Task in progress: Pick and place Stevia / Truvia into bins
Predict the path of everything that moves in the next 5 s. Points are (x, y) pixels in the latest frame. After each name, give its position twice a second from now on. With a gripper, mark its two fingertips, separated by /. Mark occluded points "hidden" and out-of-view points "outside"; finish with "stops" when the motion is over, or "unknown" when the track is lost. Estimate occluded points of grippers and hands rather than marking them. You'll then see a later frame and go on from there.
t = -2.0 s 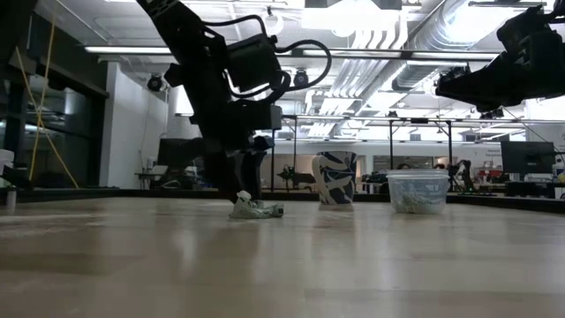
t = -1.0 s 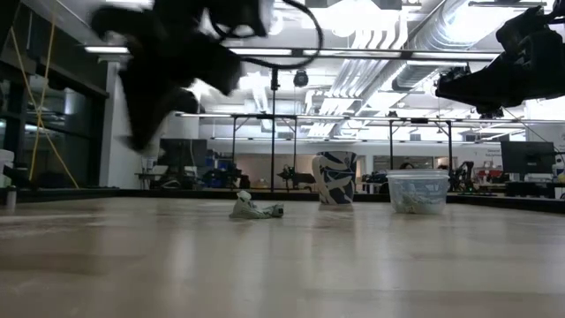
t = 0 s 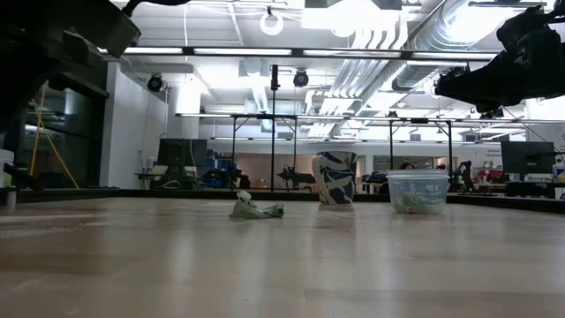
white sweetener packet: (245, 201) (245, 201) (245, 201) (245, 201) (245, 202) (242, 202) (239, 202) (220, 187) (83, 140) hidden hidden
robot's left gripper: (4, 137)/outside (214, 149)/(208, 156) (245, 180)/(256, 175) (245, 205)/(260, 202) (245, 208)/(259, 207) (249, 207)/(259, 206) (245, 209)/(253, 207) (238, 209)/(238, 209) (92, 138)/(92, 138) outside (174, 127)/(165, 132)

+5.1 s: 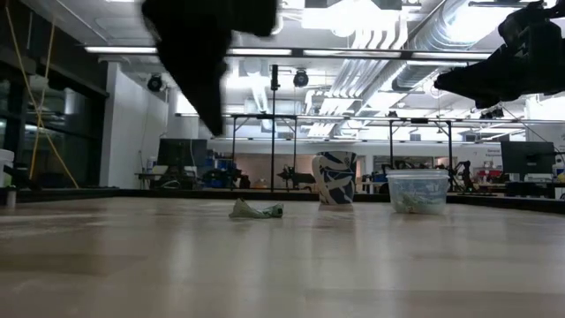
green sweetener packet: (249, 210) (250, 210) (251, 210) (158, 151) (35, 104) hidden hidden hidden hidden hidden hidden
green and white sweetener packet: (272, 211) (272, 211) (272, 211) (272, 211) (272, 211) (272, 211) (272, 211) (272, 211) (265, 212) (191, 161) (64, 118)
robot's left gripper: (224, 136)/(225, 139) (252, 196)/(253, 199) (253, 229)/(251, 235) (220, 193)/(219, 193) (2, 114)/outside outside (241, 136)/(231, 142) (293, 188)/(282, 193) (285, 221)/(275, 226) (234, 177)/(233, 176) (15, 136)/(11, 136)

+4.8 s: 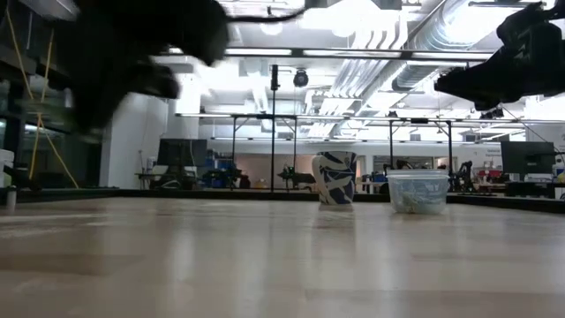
robot's left gripper: (100, 145)/(97, 143) outside (107, 104)/(86, 104) (293, 97)/(292, 91) (241, 70)/(241, 69) (159, 59)/(158, 57) (135, 57)/(135, 57) (135, 50)/(134, 50) (128, 50)/(127, 50) (136, 68)/(134, 67) (139, 71)/(137, 70)
robot's right gripper: (439, 84)/(436, 86) (438, 75)/(436, 78) (438, 73)/(436, 77) (438, 70)/(435, 73) (438, 70)/(436, 74) (440, 71)/(437, 75) (441, 71)/(438, 74) (433, 72)/(433, 72) (431, 102)/(431, 102) stops

